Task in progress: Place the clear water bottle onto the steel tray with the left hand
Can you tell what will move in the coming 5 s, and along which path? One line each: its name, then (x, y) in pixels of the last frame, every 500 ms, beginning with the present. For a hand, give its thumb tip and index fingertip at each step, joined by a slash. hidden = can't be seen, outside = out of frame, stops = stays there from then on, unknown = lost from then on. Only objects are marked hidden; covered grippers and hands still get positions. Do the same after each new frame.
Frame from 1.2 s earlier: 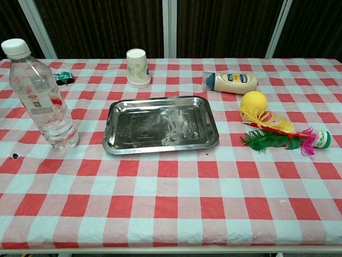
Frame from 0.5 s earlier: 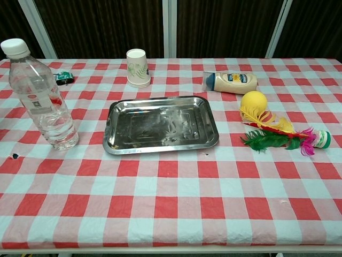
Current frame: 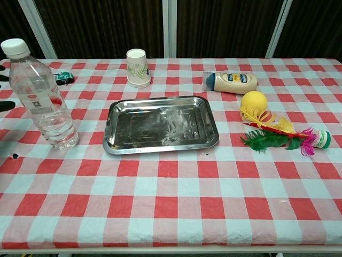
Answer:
clear water bottle: (43, 100) (46, 99) (54, 97) (47, 89) (53, 53) (61, 39) (68, 20) (92, 17) (85, 9) (104, 33) (124, 66)
left robot hand: (14, 105)/(5, 68) (42, 106)/(32, 71) (67, 104)/(58, 73) (66, 76)/(52, 57) (72, 35)/(57, 18) (80, 23)/(64, 6) outside outside outside (131, 26)/(116, 10) (143, 49)/(128, 32)

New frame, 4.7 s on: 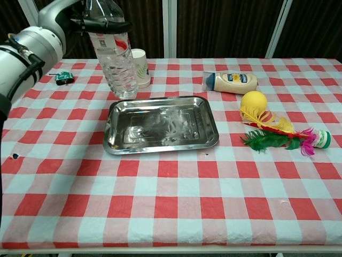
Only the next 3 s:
clear water bottle: (113, 46) (131, 79) (131, 85) (140, 85) (145, 86) stops
left robot hand: (131, 26)/(116, 10) (151, 65)/(136, 47) (149, 66)/(141, 46) (131, 25)/(121, 17) (121, 1)/(110, 0) outside outside

